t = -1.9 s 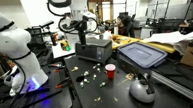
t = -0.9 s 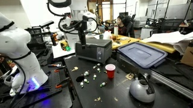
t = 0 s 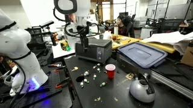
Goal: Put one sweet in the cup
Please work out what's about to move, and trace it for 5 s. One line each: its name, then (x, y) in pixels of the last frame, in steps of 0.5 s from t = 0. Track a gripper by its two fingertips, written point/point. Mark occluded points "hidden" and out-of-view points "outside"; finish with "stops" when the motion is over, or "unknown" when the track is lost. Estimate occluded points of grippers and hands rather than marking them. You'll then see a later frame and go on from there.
gripper: (86, 51)/(83, 46) (87, 54)/(83, 50) (90, 60)/(87, 55) (92, 65)/(89, 60) (93, 67)/(90, 62) (93, 67)/(90, 62) (95, 66)/(92, 61) (99, 69)/(95, 65) (102, 69)/(96, 66) stops

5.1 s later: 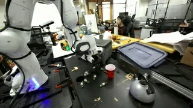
green and white wrapped sweet: hidden hidden (98, 65) (98, 65) (98, 65) (98, 65) (98, 65) (98, 65) (97, 63) (92, 65) (88, 67)
gripper: (101, 68)/(95, 66) (98, 69)/(93, 66) (98, 66)/(92, 63) (98, 64)/(92, 62) (101, 65)/(95, 62) (101, 66)/(95, 64) (100, 66)/(98, 65) (99, 66)/(99, 66) (97, 64)/(96, 64) (96, 61)/(96, 60) (96, 60)/(96, 59)

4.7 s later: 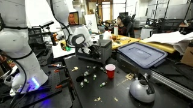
gripper: (97, 59)/(96, 59) (95, 61)/(93, 61) (90, 63)/(86, 61) (85, 59)/(81, 55) (85, 58)/(81, 54) (85, 58)/(81, 54) (87, 60)/(83, 56) (91, 62)/(87, 58) (92, 65)/(88, 61) (90, 68)/(87, 63) (88, 68)/(86, 63)

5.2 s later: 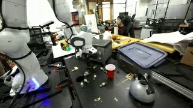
gripper: (89, 69)/(88, 64) (90, 70)/(89, 65) (90, 70)/(90, 66) (90, 68)/(90, 67) (90, 70)/(90, 67) (88, 71)/(88, 67) (86, 71)/(86, 67) (85, 71)/(85, 66) (86, 71)/(84, 67) stops

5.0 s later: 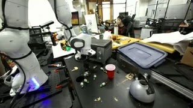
green and white wrapped sweet: (88, 67) (88, 67) (88, 67) (88, 67) (90, 65) (92, 64) (95, 61) (101, 58) (106, 58) (108, 60) (110, 64)
gripper: (87, 71)/(85, 67) (87, 69)/(85, 66) (87, 68)/(87, 67) (87, 68)/(87, 67) (88, 68)/(88, 67) (90, 66)/(90, 66) (94, 63)/(94, 62) (101, 60)/(101, 59) (105, 59)/(105, 58) (108, 61)/(108, 60) (111, 65)/(111, 64)

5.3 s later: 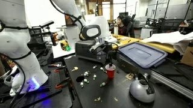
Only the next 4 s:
gripper: (111, 66)/(111, 64) (111, 67)/(112, 62) (108, 64)/(108, 58) (100, 63)/(100, 58) (92, 61)/(91, 56) (89, 52)/(88, 49) (88, 48)/(87, 44) (85, 42)/(84, 39) (84, 40)/(82, 38)

